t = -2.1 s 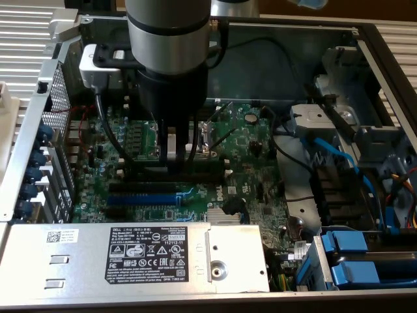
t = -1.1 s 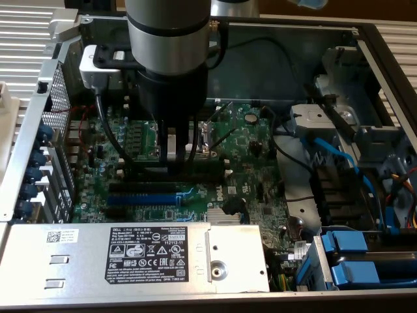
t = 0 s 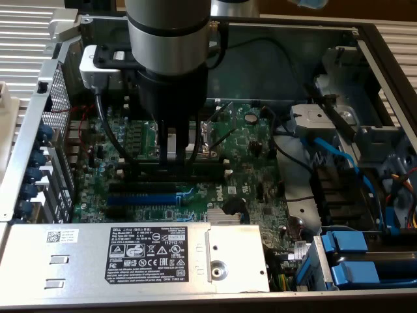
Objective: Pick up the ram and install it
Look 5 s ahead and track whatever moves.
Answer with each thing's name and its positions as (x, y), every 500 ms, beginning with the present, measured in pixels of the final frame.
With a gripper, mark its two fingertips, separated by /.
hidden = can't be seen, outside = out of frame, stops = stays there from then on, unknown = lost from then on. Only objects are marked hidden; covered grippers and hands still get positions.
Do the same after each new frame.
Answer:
gripper: (176, 163)/(176, 171) (176, 162)/(176, 173) (176, 162)/(176, 173) (176, 162)/(176, 173) (176, 160)/(176, 172) (176, 157)/(176, 168) stops

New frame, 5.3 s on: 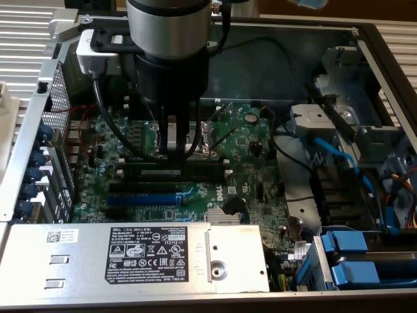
gripper: (176, 158)/(176, 160) (176, 159)/(176, 159) (176, 159)/(176, 159) (177, 159)/(177, 159) (180, 159)/(180, 159) (183, 159)/(183, 159) stops

